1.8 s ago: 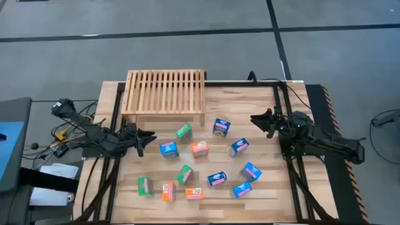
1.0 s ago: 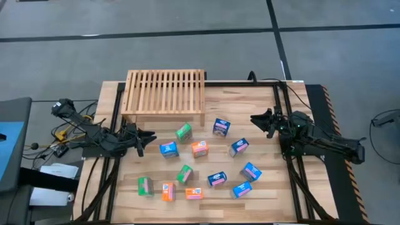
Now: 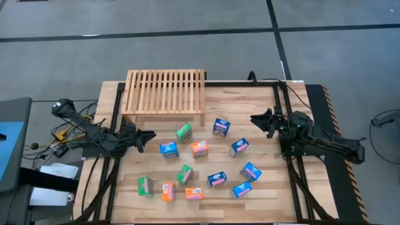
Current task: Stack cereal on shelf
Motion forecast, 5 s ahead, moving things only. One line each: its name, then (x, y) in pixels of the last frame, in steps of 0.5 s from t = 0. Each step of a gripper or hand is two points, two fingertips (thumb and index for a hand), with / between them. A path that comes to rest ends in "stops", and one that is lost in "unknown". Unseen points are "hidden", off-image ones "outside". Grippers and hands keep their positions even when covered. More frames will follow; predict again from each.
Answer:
light blue cereal box: (169, 150) (169, 150) (169, 150) (169, 150) (169, 150) (169, 150) (170, 150) (171, 149) (173, 148) (177, 131) (181, 109)
robot's left gripper: (155, 132)/(156, 135) (156, 134)/(156, 137) (151, 123)/(151, 135) (160, 133)/(162, 148) (169, 137)/(170, 151) (169, 141)/(170, 154) (170, 144)/(170, 153) (169, 146)/(170, 151) (172, 143)/(173, 149) (177, 126)/(177, 132) (177, 103)/(177, 110)
robot's right gripper: (250, 120)/(250, 117) (251, 119)/(250, 117) (255, 113)/(254, 109) (256, 113)/(254, 108) (256, 113)/(254, 108) (254, 114)/(253, 109) (254, 114)/(253, 110) (254, 114)/(253, 110) (259, 108)/(258, 103) (245, 99)/(246, 90) (215, 100)/(214, 87)

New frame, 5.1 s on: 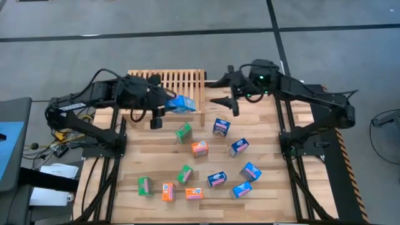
light blue cereal box: (182, 104) (181, 97) (181, 100) (181, 101) (181, 102) (180, 101) (184, 90) (192, 82) (190, 81) stops
robot's left gripper: (176, 100)/(177, 107) (176, 92)/(176, 99) (177, 95)/(176, 102) (178, 97)/(177, 104) (178, 99)/(177, 106) (179, 98)/(177, 105) (166, 81)/(165, 94) (179, 74)/(180, 85) (180, 76)/(180, 88) (182, 74)/(183, 89) (187, 80)/(187, 91)
robot's right gripper: (210, 101)/(209, 87) (192, 107)/(190, 88) (179, 109)/(179, 92) (182, 107)/(182, 95) (181, 107)/(181, 95) (181, 103)/(182, 96) (187, 91)/(186, 85) (196, 84)/(194, 77) (193, 83)/(191, 77) (190, 84)/(188, 77) (189, 83)/(188, 77)

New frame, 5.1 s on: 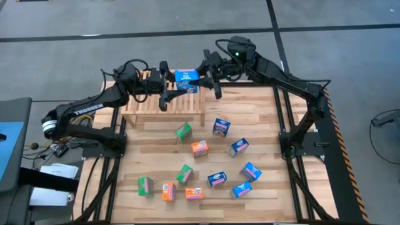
light blue cereal box: (187, 81) (187, 83) (187, 84) (187, 82) (189, 77) (197, 64) (192, 57) (193, 60) (197, 66) (198, 69) (194, 68)
robot's left gripper: (187, 79)/(187, 90) (187, 80)/(186, 91) (187, 80)/(187, 90) (187, 81)/(187, 89) (189, 74)/(189, 81) (200, 64)/(200, 69) (191, 54)/(190, 58) (196, 65)/(196, 70) stops
robot's right gripper: (189, 83)/(188, 77) (190, 85)/(188, 78) (190, 86)/(188, 80) (190, 87)/(188, 79) (225, 70)/(220, 54) (238, 75)/(233, 60) stops

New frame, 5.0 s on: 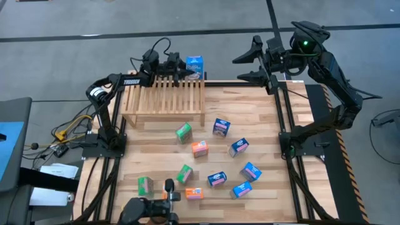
hand on the left: (162, 220)/(162, 211) (162, 220)/(162, 211) (162, 221)/(162, 211) (162, 222)/(163, 212) (157, 219)/(159, 208) (157, 220)/(159, 209) (147, 216)/(148, 204) (143, 213)/(142, 201) (148, 212)/(144, 200) (149, 212)/(146, 199) (156, 215)/(152, 204)
robot's left gripper: (195, 67)/(195, 71) (195, 69)/(195, 73) (195, 69)/(195, 73) (196, 70)/(196, 77) (193, 68)/(193, 76) (192, 70)/(191, 78) (182, 64)/(181, 70) (179, 53)/(180, 61) (179, 51)/(182, 59) (180, 50)/(182, 58) (186, 56)/(188, 64)
robot's right gripper: (238, 77)/(233, 62) (238, 77)/(233, 61) (237, 77)/(232, 62) (237, 77)/(232, 62) (237, 77)/(232, 62) (237, 77)/(232, 62) (237, 77)/(232, 62) (204, 86)/(206, 74) (198, 79)/(205, 70) (195, 78)/(202, 69) (198, 72)/(205, 63)

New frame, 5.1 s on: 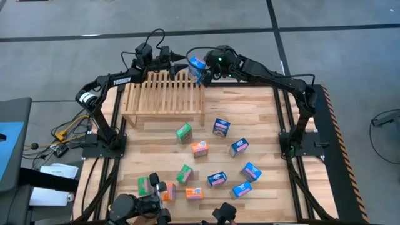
hand on the right: outside (221, 224)/(229, 215) (219, 223)/(226, 212) (220, 223)/(224, 212) (221, 222)/(222, 211) (227, 221)/(229, 210) (230, 219)/(232, 208) stops
robot's right gripper: (198, 71)/(205, 62) (197, 69)/(204, 60) (195, 71)/(201, 61) (196, 70)/(201, 63) (195, 72)/(197, 66) (198, 69)/(200, 64) (197, 72)/(198, 66) (197, 73)/(197, 67) (197, 73)/(197, 67) (197, 75)/(197, 66) (198, 76)/(198, 64)

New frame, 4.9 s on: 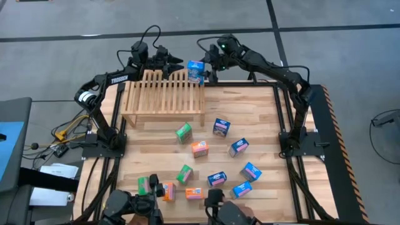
hand on the right: (229, 218)/(231, 206) (237, 221)/(239, 209) outside outside outside outside outside outside outside outside outside
robot's left gripper: (183, 60)/(184, 66) (182, 60)/(182, 65) (172, 65)/(169, 75) (158, 119)/(155, 130) (150, 149)/(147, 160) (171, 141)/(170, 153) (183, 135)/(182, 147) stops
robot's right gripper: (197, 74)/(198, 63) (202, 77)/(204, 65) (226, 82)/(228, 69) (241, 97)/(245, 86) (249, 118)/(252, 107) (259, 133)/(263, 122) (260, 154)/(261, 141) (260, 171)/(267, 160) (258, 180)/(265, 169) (257, 182)/(266, 172) (252, 183)/(261, 173)

